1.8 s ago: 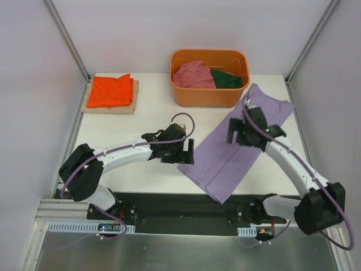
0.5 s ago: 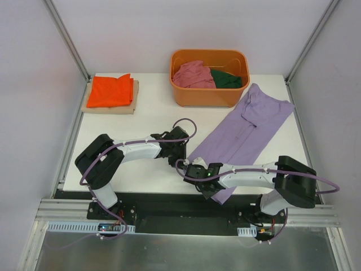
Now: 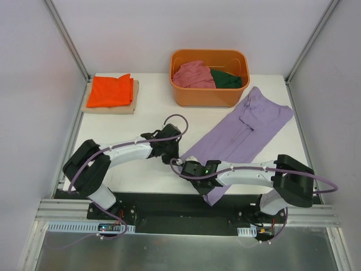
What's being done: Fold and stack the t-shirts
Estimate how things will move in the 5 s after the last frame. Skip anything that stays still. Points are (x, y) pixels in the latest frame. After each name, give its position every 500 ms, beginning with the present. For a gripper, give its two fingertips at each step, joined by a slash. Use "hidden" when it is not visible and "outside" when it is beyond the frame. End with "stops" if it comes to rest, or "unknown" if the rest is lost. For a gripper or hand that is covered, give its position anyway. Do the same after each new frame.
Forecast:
purple t-shirt: (234, 143) (218, 154) (214, 157) (218, 153) (222, 151) stops
robot's left gripper: (179, 163)/(180, 163) (152, 158)/(153, 158) (149, 153)/(150, 153) (181, 137)/(182, 137) (198, 129)/(199, 129) (204, 130)/(204, 130) (199, 130)/(214, 131) (177, 133)/(196, 133) (162, 147)/(177, 145) (172, 149)/(179, 148) (176, 149)/(176, 149)
robot's right gripper: (203, 191)/(204, 191) (166, 192)/(166, 192) (165, 189)/(165, 189) (198, 169)/(198, 169) (216, 163)/(216, 163) (222, 162)/(222, 162) (228, 163)/(240, 163) (218, 158)/(234, 157) (184, 187)/(197, 174) (189, 193)/(198, 181) (195, 187)/(198, 184)

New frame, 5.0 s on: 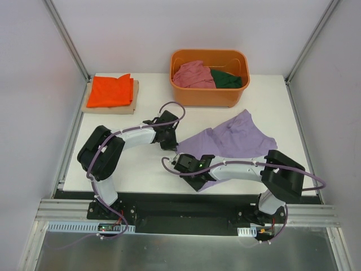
purple t-shirt: (223, 151) (204, 154) (172, 168) (175, 164) (178, 162) (182, 162) (184, 163) (184, 163) (190, 163) (194, 169) (194, 169)
robot's left gripper: (176, 149)/(176, 149) (154, 149)/(154, 149) (128, 143)/(128, 142) (138, 132)/(139, 132) (165, 124)/(166, 123) (185, 126)/(185, 126) (185, 125)/(204, 126) (168, 137)/(186, 138) (165, 158)/(181, 155) (172, 181)/(189, 179) (171, 146)/(189, 143)
robot's right gripper: (195, 187)/(198, 184) (180, 192)/(180, 192) (148, 194)/(148, 194) (173, 176)/(173, 176) (197, 169)/(197, 169) (208, 171)/(209, 171) (212, 176)/(229, 173) (190, 178)/(205, 173) (197, 169)/(215, 167) (201, 143)/(219, 139) (197, 169)/(212, 167)

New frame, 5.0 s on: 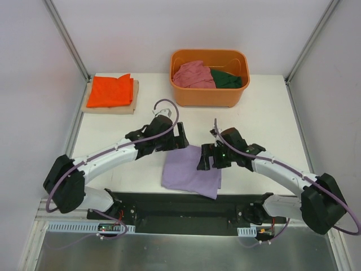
purple t-shirt: (194, 169) (195, 169) (196, 166) (198, 165) (199, 164) (202, 163) (189, 154) (155, 129) (139, 101) (128, 84) (121, 78)
robot's left gripper: (170, 146)/(188, 144) (171, 145)/(189, 142) (171, 142)/(188, 140) (162, 151)/(179, 149) (166, 161)/(182, 159) (183, 159)/(188, 159) (169, 148)/(170, 148) (138, 122)/(138, 123) (129, 88)/(130, 88) (119, 72)/(120, 72) (116, 65)/(116, 65)
robot's right gripper: (197, 168)/(212, 166) (200, 171)/(215, 170) (204, 163)/(220, 162) (225, 156)/(242, 157) (226, 163)/(244, 163) (226, 164)/(244, 163) stops

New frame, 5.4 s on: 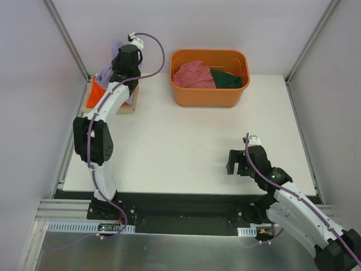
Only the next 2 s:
purple t-shirt: (118, 74) (117, 81) (114, 84) (112, 85) (111, 85)
robot's left gripper: (113, 61)/(114, 61) (110, 65)/(111, 66) (103, 70)/(104, 70) (88, 69)/(106, 73) (102, 70)/(124, 67)
robot's right gripper: (227, 166)/(246, 165) (228, 165)/(246, 165) (229, 166)/(248, 166) (230, 163)/(249, 163) (228, 158)/(247, 158)

